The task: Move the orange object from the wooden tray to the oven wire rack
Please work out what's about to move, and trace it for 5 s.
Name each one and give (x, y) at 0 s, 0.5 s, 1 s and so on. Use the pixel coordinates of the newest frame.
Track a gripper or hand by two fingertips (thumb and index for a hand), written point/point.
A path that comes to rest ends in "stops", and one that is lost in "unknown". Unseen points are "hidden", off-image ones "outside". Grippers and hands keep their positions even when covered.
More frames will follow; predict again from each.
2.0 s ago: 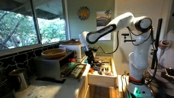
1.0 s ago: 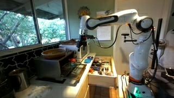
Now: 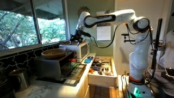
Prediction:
human hand: (160, 42)/(158, 45) outside (151, 50)/(149, 52) (149, 49)/(147, 51) (152, 47)/(150, 49) (152, 48)/(150, 50) (152, 48)/(150, 51) (152, 49)/(150, 51) (152, 50)/(150, 52) (152, 50)/(150, 53) (151, 51)/(149, 53)
gripper: (78, 46)/(71, 45) (81, 41)/(74, 40) (84, 40)/(78, 39) (86, 42)/(80, 41) (84, 39)/(79, 37) (83, 39)/(79, 36) (80, 39)/(77, 35) (79, 39)/(76, 36) (80, 40)/(77, 36) stops

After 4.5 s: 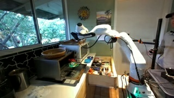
small orange object: (77, 41) (77, 41) (77, 41) (77, 40) (76, 39) (74, 36) (73, 32) (79, 35) (86, 38) (85, 42) (84, 46)
human hand: (152, 50)/(150, 53) (151, 51)/(149, 53) (151, 52)/(149, 54) (152, 50)/(150, 52) outside outside (173, 42)/(172, 45) (162, 42)/(161, 45) (152, 43)/(150, 45) (153, 44)/(151, 46) (153, 46)/(152, 48)
gripper: (79, 40)/(76, 37) (79, 41)/(76, 37) (79, 41)/(77, 39) (78, 40)/(77, 40) (77, 36)/(77, 36) (76, 28)/(76, 28) (73, 30)/(73, 30) (82, 35)/(82, 35) (87, 37)/(86, 37) (82, 40)/(81, 40) (82, 43)/(82, 43)

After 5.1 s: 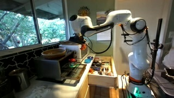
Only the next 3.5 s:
small orange object: (83, 47) (82, 49) (80, 54) (78, 57) (78, 58) (79, 59) stops
human hand: (154, 46)/(152, 48) (151, 48)/(149, 50) (150, 48)/(148, 50) (150, 47)/(149, 49) (151, 46)/(149, 48) (150, 46)/(148, 48) (150, 46)/(148, 48) (151, 39)/(148, 41)
gripper: (83, 44)/(82, 43) (83, 45)/(82, 44) (78, 49)/(77, 49) (77, 53)/(76, 53) (77, 52)/(77, 52) (78, 54)/(77, 54) (78, 55)/(77, 55) (79, 53)/(74, 53)

